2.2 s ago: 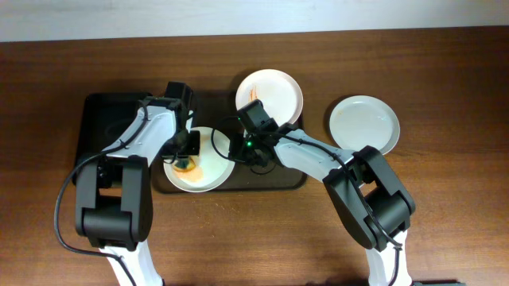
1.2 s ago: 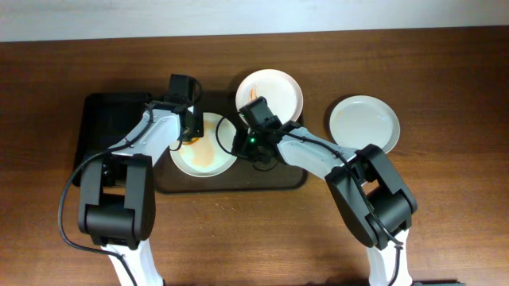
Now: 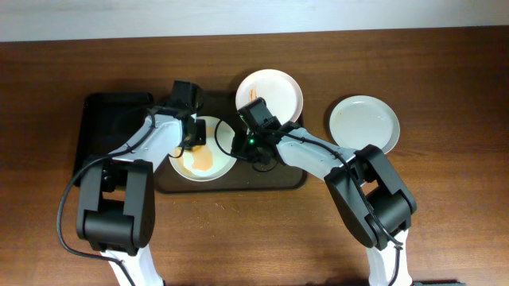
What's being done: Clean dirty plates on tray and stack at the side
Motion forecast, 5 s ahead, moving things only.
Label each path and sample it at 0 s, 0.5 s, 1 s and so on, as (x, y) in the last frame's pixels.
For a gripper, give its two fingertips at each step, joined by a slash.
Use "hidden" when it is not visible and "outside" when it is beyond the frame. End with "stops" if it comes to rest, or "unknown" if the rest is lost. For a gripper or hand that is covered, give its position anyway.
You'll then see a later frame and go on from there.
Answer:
green and yellow sponge: (193, 143) (207, 169) (180, 150) (208, 125) (184, 123) (165, 121) stops
cream white plate: (203, 149) (202, 149) (201, 146) (204, 142) (214, 142) (224, 138) (236, 119) (245, 109) (250, 107) (350, 97) (357, 112)
robot's left gripper: (191, 140)/(191, 140) (211, 167)/(211, 167) (173, 148)/(173, 148) (207, 119)/(207, 119) (166, 112)/(166, 112) (165, 114)/(165, 114) (168, 116)/(168, 116) stops
robot's right gripper: (236, 152)/(236, 152) (236, 153)/(236, 153) (234, 153)/(234, 153) (237, 152)/(237, 152) (239, 157)/(239, 157) (260, 130)/(260, 130) (267, 115)/(267, 115) (265, 108)/(265, 108) (277, 111)/(278, 111) (390, 105)/(390, 105) (412, 129)/(413, 129)

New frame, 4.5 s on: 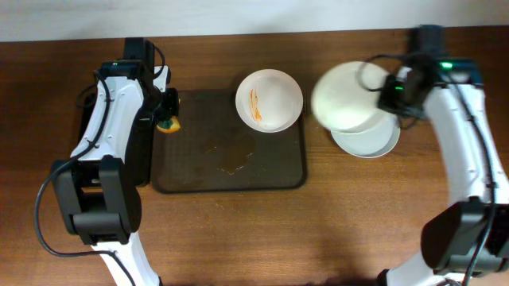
green and yellow sponge: (168, 122) (168, 122) (168, 121) (168, 120) (169, 120) (169, 119) (169, 119) (169, 118) (171, 117) (173, 116) (190, 129)
cream white plate: (350, 97) (357, 112) (363, 124) stops
pinkish white plate: (270, 100) (270, 100) (270, 100) (270, 100) (265, 104) (245, 123) (236, 130) (232, 130) stops
robot's left gripper: (169, 115)/(169, 115) (169, 114)/(169, 114) (169, 114)/(169, 114) (169, 113)/(169, 113) (169, 113)/(169, 113) (169, 112)/(169, 112) (170, 111)/(170, 111) (170, 111)/(170, 111) (170, 111)/(170, 111) (174, 109)/(174, 109) (211, 113)/(211, 113)
robot's right gripper: (390, 105)/(390, 105) (412, 129)/(413, 129) (368, 116)/(391, 127) (301, 114)/(310, 119) (286, 127)/(290, 129) (259, 142)/(271, 147) (248, 104)/(269, 94) (257, 118)/(261, 117) (259, 137)/(260, 137) (260, 133)/(260, 133) (260, 133)/(260, 133)

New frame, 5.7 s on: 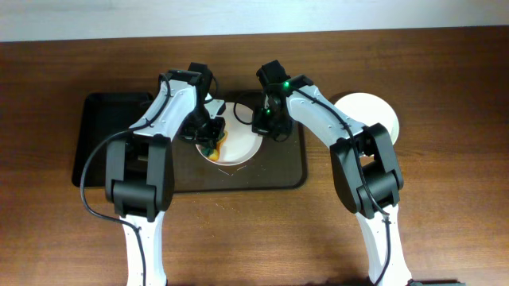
green and yellow sponge: (213, 147) (222, 126) (219, 114) (222, 131) (223, 122) (223, 122) (222, 126) (214, 129) (208, 136) (196, 118) (182, 106)
pinkish white plate: (229, 133) (232, 122) (232, 120) (229, 130) (228, 125) (228, 124) (227, 124) (225, 128) (223, 133) (229, 137) (257, 128)
robot's left gripper: (215, 148)/(215, 148) (224, 122)/(224, 122) (213, 108)/(213, 108) (227, 126)/(227, 126) (229, 122)/(229, 122) (203, 129)/(203, 129) (221, 143)/(221, 143) (212, 115)/(212, 115) (206, 136)/(206, 136) (198, 104)/(198, 104) (183, 102)/(183, 102)
robot's right gripper: (260, 134)/(260, 134) (263, 132)/(263, 132) (262, 131)/(262, 131) (262, 132)/(262, 132) (259, 132)/(260, 132) (255, 135)/(255, 135) (255, 136)/(256, 136) (258, 134)/(258, 134) (256, 136)/(256, 136) (256, 137)/(257, 137) (291, 122)/(291, 122)

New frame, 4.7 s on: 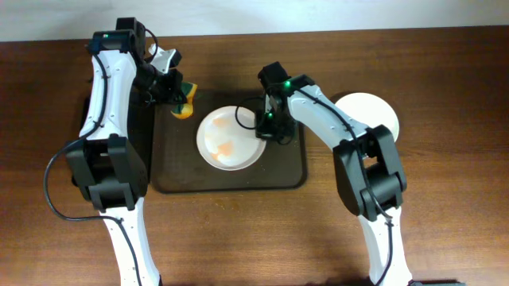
green and yellow sponge: (185, 101) (183, 109) (189, 114) (192, 114) (192, 114) (192, 114) (136, 115) (128, 124) (121, 134) (113, 143) (113, 143)
pinkish white plate: (231, 138) (265, 122) (267, 108) (300, 97) (352, 100) (356, 121) stops
robot's left gripper: (186, 100)/(186, 100) (183, 109)/(183, 109) (192, 113)/(192, 113) (194, 112)/(194, 112) (194, 112)/(194, 112) (193, 113)/(193, 113) (135, 106)/(135, 106) (99, 138)/(122, 131) (86, 118)/(126, 101) (78, 98)/(123, 80) (78, 98)/(123, 80)
robot's right gripper: (265, 138)/(265, 139) (304, 118)/(304, 118) (287, 112)/(287, 112) (329, 109)/(329, 109) (398, 108)/(398, 109) (374, 138)/(390, 147) (345, 107)/(376, 117) (332, 108)/(363, 116) (336, 118)/(369, 125) (380, 127)/(431, 133) (388, 140)/(441, 145)

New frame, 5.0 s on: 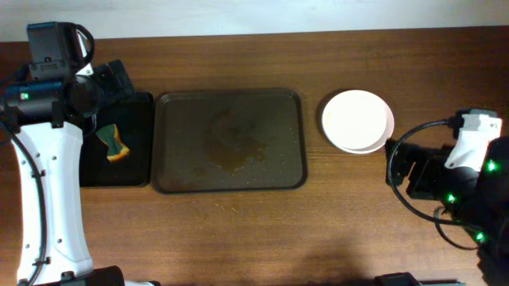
robot's left gripper: (78, 98)/(123, 80) (79, 98)/(123, 80) (79, 98)/(123, 80) (79, 98)/(123, 80) (78, 100)/(123, 82) (70, 98)/(120, 86) (96, 159)/(145, 154) (107, 179)/(155, 176) (115, 182)/(160, 182) stops
robot's right gripper: (388, 140)/(441, 145) (375, 163)/(422, 162) (356, 170)/(398, 166) (353, 174)/(393, 170) stops

